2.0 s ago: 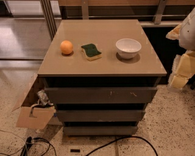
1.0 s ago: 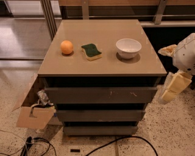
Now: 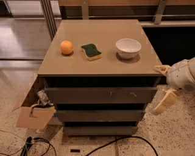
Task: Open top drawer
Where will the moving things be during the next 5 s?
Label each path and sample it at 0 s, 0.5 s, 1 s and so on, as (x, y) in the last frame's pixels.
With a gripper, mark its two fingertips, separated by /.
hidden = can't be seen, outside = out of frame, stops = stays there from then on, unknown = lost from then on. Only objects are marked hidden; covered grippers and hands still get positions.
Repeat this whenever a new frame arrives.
robot gripper: (153, 68)/(153, 113) (147, 74)/(145, 116) (141, 80)/(137, 120) (136, 84)/(131, 121) (136, 85)/(129, 121) (133, 83)/(125, 118) (129, 81)/(121, 116) (126, 80)/(117, 113) (124, 78)/(115, 110) (120, 82)/(114, 104) (118, 88)/(114, 102)

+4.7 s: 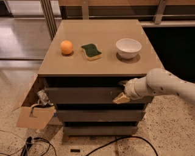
gray top drawer: (101, 93) (101, 95) (100, 98) (100, 98) (100, 99) (100, 99) (100, 99) (100, 99) (100, 99) (100, 99) (100, 101)
robot gripper: (119, 83)/(113, 101) (118, 90)/(114, 103) (117, 97)/(115, 104) (117, 98)/(116, 105) (118, 98)/(117, 105) (120, 96)/(118, 108) (122, 89)/(118, 117) (124, 87)/(118, 125) (122, 90)/(117, 123) (121, 95)/(117, 118) (122, 102)/(121, 111)

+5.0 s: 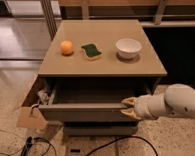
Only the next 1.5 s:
gray top drawer: (100, 101) (100, 104) (100, 106) (100, 106)
robot gripper: (122, 102)/(121, 111) (123, 109)/(122, 117) (125, 115)/(124, 123) (125, 115)/(124, 123)

